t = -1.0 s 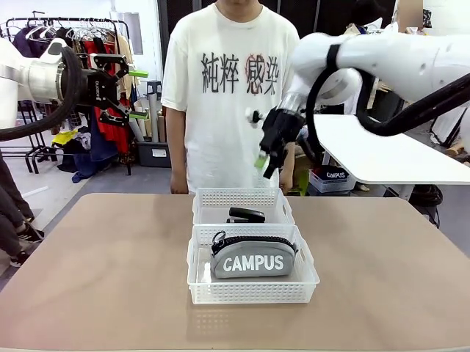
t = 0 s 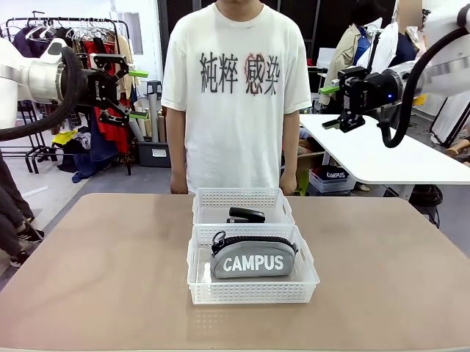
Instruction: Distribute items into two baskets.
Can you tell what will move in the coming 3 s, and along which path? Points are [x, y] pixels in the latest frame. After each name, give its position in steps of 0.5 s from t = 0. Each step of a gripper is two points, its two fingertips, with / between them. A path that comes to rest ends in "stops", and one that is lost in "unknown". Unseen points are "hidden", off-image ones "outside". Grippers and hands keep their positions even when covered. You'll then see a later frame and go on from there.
robot's right gripper: [325, 125]/[323, 92] [338, 116]/[343, 83] [336, 111]/[341, 77] [329, 101]/[335, 66] stops

